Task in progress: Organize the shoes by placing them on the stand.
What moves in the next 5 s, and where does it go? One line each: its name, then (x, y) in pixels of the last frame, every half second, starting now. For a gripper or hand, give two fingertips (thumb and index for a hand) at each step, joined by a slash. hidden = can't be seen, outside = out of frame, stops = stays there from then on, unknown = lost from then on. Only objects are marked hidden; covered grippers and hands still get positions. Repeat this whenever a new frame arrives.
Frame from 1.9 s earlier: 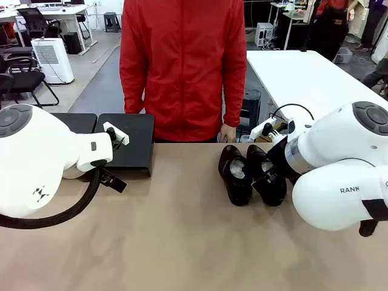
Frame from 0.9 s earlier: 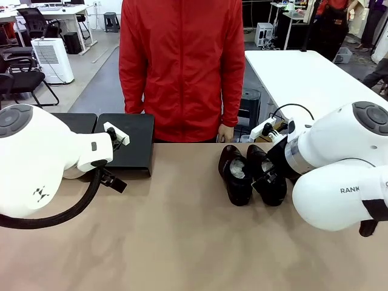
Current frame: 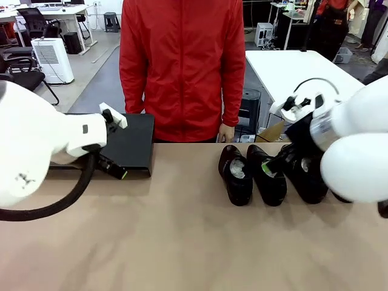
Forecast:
black leather shoe: (235, 175) (235, 175) (235, 175) (235, 175) (235, 175) (232, 163) (216, 110) (201, 92) (194, 88) (195, 88) (196, 83)
brown shoe brush: hidden hidden hidden hidden hidden hidden hidden hidden (164, 89) (189, 76) (186, 74)
hand on the left: outside outside outside outside outside outside outside outside (164, 81)/(166, 87) (192, 65)/(194, 69) (189, 63)/(189, 67)
hand on the right: (219, 141)/(227, 144) (219, 141)/(227, 144) (221, 140)/(230, 143) (222, 140)/(242, 147) (222, 159)/(249, 164) (219, 153)/(248, 159) (211, 99)/(224, 110) (215, 90)/(199, 107) (209, 79)/(193, 101) (212, 78)/(197, 101) (214, 76)/(198, 95)
robot's left gripper: (123, 174)/(101, 158) (85, 158)/(67, 148) (59, 143)/(42, 136) (62, 145)/(47, 140) stops
robot's right gripper: (287, 150)/(267, 165) (334, 132)/(317, 142) (354, 135)/(343, 141) (349, 139)/(338, 144) (351, 139)/(340, 144) (351, 139)/(339, 145) (353, 135)/(340, 141) (348, 129)/(328, 132) (338, 134)/(315, 138) (335, 138)/(317, 141) (331, 145)/(321, 146)

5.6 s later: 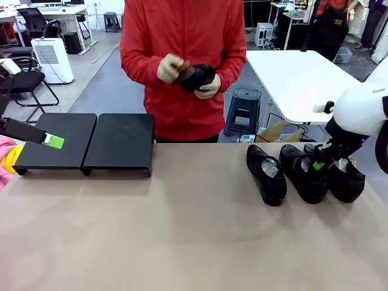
black leather shoe: (198, 78) (198, 78) (205, 91) (200, 95) (198, 96) (198, 95) (196, 83) (206, 79) (202, 78) (209, 79) (209, 75)
black leather shoe: (304, 173) (304, 173) (304, 173) (304, 174) (304, 174) (307, 157) (295, 137) (241, 169) (247, 169) (211, 206) (202, 217)
brown shoe brush: (184, 72) (184, 65) (184, 84) (192, 82) (196, 82) (193, 85) (180, 75) (192, 65) (191, 64) (197, 62) (197, 58)
hand on the left: (186, 62)/(183, 65) (186, 58)/(185, 62) (187, 76)/(190, 81) (195, 74)/(199, 79) (200, 75)/(203, 81) (198, 77)/(202, 82) (184, 68)/(182, 76) (192, 58)/(194, 59) (190, 56)/(190, 59) (202, 55)/(206, 52) (201, 51)/(206, 49)
hand on the right: (215, 75)/(199, 89) (207, 82)/(205, 93) (215, 76)/(210, 87) (210, 78)/(209, 94) (207, 78)/(208, 96) (207, 78)/(208, 95) (209, 72)/(207, 91) (210, 55)/(212, 93) (213, 61)/(207, 91) (216, 61)/(221, 90) (215, 61)/(206, 84)
robot's right gripper: (326, 165)/(316, 167) (327, 171)/(317, 172) (325, 172)/(315, 173) (319, 173)/(318, 173) (318, 173)/(317, 173) (321, 162)/(320, 162) (315, 134)/(314, 134) (261, 169)/(260, 169) (264, 171)/(263, 171) (227, 211)/(225, 210) (212, 221)/(210, 221)

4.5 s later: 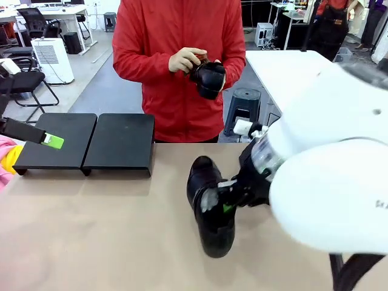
black leather shoe: (209, 79) (209, 75) (210, 71) (211, 73) (212, 74) (214, 75) (218, 73) (222, 72) (223, 72) (227, 73) (236, 71)
black leather shoe: (211, 206) (202, 217) (194, 227) stops
brown shoe brush: (197, 62) (197, 58) (197, 55) (204, 53) (210, 52) (213, 52) (209, 55) (205, 57) (202, 60) (204, 65) (201, 69)
hand on the left: (202, 55)/(206, 52) (201, 51)/(206, 49) (201, 47)/(206, 45) (207, 45)/(212, 43) (212, 43)/(218, 40) (214, 43)/(220, 40) (211, 45)/(216, 43) (207, 48)/(212, 46) (205, 51)/(209, 49) (209, 56)/(214, 53) (205, 60)/(210, 58)
hand on the right: (216, 61)/(221, 90) (215, 61)/(206, 84) (213, 61)/(190, 78) (218, 63)/(202, 80) (223, 66)/(215, 83) (225, 67)/(220, 84) (225, 66)/(214, 84) (225, 65)/(208, 83) (225, 64)/(207, 86) (232, 67)/(221, 91) (239, 67)/(226, 90)
robot's left gripper: (61, 145)/(45, 139) (61, 145)/(45, 139) (61, 145)/(45, 139) (61, 145)/(45, 139) (61, 145)/(45, 139) (61, 145)/(45, 139) (92, 145)/(74, 137) (119, 168)/(94, 162) (138, 182)/(110, 171) (201, 220)/(161, 208) (222, 217)/(183, 213)
robot's right gripper: (227, 211)/(225, 210) (212, 221)/(210, 221) (211, 233)/(203, 231) (224, 229)/(201, 225) (231, 230)/(199, 224) (231, 229)/(199, 223) (266, 185)/(233, 176) (311, 185)/(274, 175) (335, 181)/(297, 171) (379, 173)/(340, 155) (376, 173)/(337, 156)

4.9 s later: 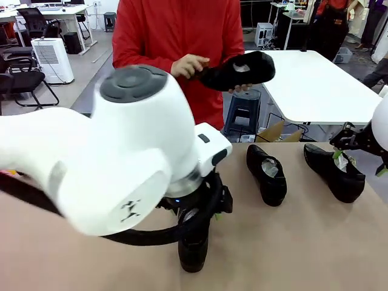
black leather shoe: (238, 72) (230, 70) (229, 65) (224, 69) (220, 72) (219, 76) (217, 83) (231, 83) (227, 86) (224, 92) (225, 110)
black leather shoe: (194, 227) (194, 227) (194, 227) (194, 227) (194, 227) (194, 227) (194, 227) (196, 232) (149, 174) (109, 128) (102, 124)
brown shoe brush: (199, 70) (205, 62) (208, 61) (207, 63) (206, 65) (202, 67) (215, 64) (198, 78) (176, 82) (160, 86) (165, 88)
hand on the left: (204, 62)/(209, 59) (207, 54)/(212, 52) (210, 53)/(210, 55) (207, 55)/(208, 59) (205, 57)/(206, 63) (201, 58)/(203, 66) (218, 56)/(225, 55) (200, 72)/(206, 73) (177, 75)/(181, 83) (160, 77)/(161, 91) (165, 79)/(166, 93)
hand on the right: (241, 68)/(230, 92) (232, 65)/(210, 84) (227, 64)/(211, 79) (225, 65)/(207, 81) (223, 65)/(204, 82) (221, 67)/(199, 84) (230, 76)/(217, 99) (236, 78)/(222, 99) (228, 71)/(218, 97) (222, 69)/(217, 97) (220, 91)/(233, 110)
robot's left gripper: (217, 215)/(178, 209) (235, 228)/(197, 225) (231, 226)/(196, 223) (237, 231)/(203, 228) (231, 235)/(197, 232) (225, 234)/(205, 232) (209, 234)/(206, 234) (212, 237)/(210, 237) (163, 178)/(161, 179) (118, 135)/(117, 135) (120, 138)/(118, 138)

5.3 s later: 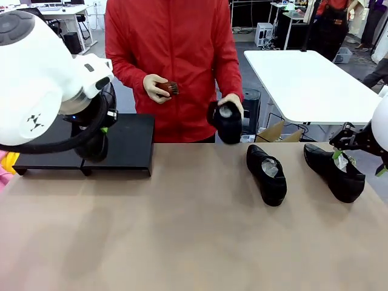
black leather shoe: (226, 121) (229, 148) (232, 175) stops
black leather shoe: (267, 174) (267, 174) (267, 174) (267, 174) (267, 174) (267, 174) (267, 174) (269, 171) (270, 144) (235, 97) (206, 83)
black leather shoe: (97, 122) (101, 123) (104, 124) (103, 129) (103, 131) stops
brown shoe brush: (167, 89) (170, 91) (172, 92) (172, 93) (172, 92) (171, 92) (172, 92) (173, 92) (175, 92) (177, 91) (171, 89)
hand on the left: (167, 81)/(169, 95) (170, 82)/(171, 97) (173, 84)/(173, 99) (172, 85)/(173, 99) (172, 84)/(174, 98) (172, 85)/(175, 99) (173, 84)/(175, 99) (173, 84)/(174, 99) (175, 85)/(176, 99) (177, 83)/(180, 97) (171, 82)/(174, 95)
hand on the right: (219, 104)/(242, 118) (223, 131)/(245, 142) (227, 158)/(247, 167) (225, 149)/(245, 159) (222, 139)/(233, 144) (227, 135)/(234, 136) (246, 149)/(274, 157) (253, 154)/(282, 160) (256, 129)/(268, 143) (237, 92)/(226, 111) (218, 82)/(204, 100)
robot's left gripper: (105, 129)/(104, 129) (112, 126)/(110, 126) (113, 130)/(111, 129) (111, 134)/(110, 134) (110, 136)/(109, 135) (112, 138)/(108, 137) (118, 137)/(100, 134) (121, 133)/(94, 128) (122, 135)/(95, 130) (123, 127)/(95, 122) (124, 119)/(92, 112)

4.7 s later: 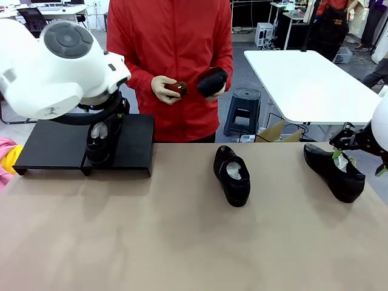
black leather shoe: (212, 82) (202, 84) (198, 76) (202, 75) (206, 72) (211, 70) (211, 75) (210, 82) (208, 88) (206, 93) (206, 93)
brown shoe brush: (176, 89) (167, 89) (174, 71) (192, 63) (196, 60) (200, 57) (200, 62) (198, 68) (199, 76) (205, 76) (201, 83)
hand on the left: (176, 81)/(180, 95) (167, 82)/(170, 96) (174, 62)/(172, 73) (192, 53)/(188, 65) (198, 51)/(193, 62) (204, 48)/(198, 59) (204, 53)/(203, 61) (204, 58)/(207, 63) (205, 66)/(209, 71) (209, 67)/(214, 72) (204, 74)/(209, 80)
hand on the right: (223, 85)/(207, 99) (214, 80)/(202, 100) (213, 72)/(199, 93) (218, 69)/(202, 90) (222, 70)/(206, 87) (225, 71)/(210, 84) (224, 72)/(214, 82) (222, 72)/(218, 80) (218, 73)/(217, 82) (218, 73)/(219, 85) (217, 73)/(221, 86)
robot's left gripper: (119, 114)/(89, 108) (136, 143)/(104, 136) (137, 179)/(105, 173) stops
robot's right gripper: (375, 173)/(337, 156) (375, 173)/(337, 156) (375, 173)/(336, 157) (366, 166)/(331, 160) (366, 166)/(331, 161) (350, 165)/(322, 172) (350, 165)/(323, 171) (340, 168)/(315, 173) (338, 172)/(314, 176) (337, 174)/(316, 178) (331, 175)/(323, 176)

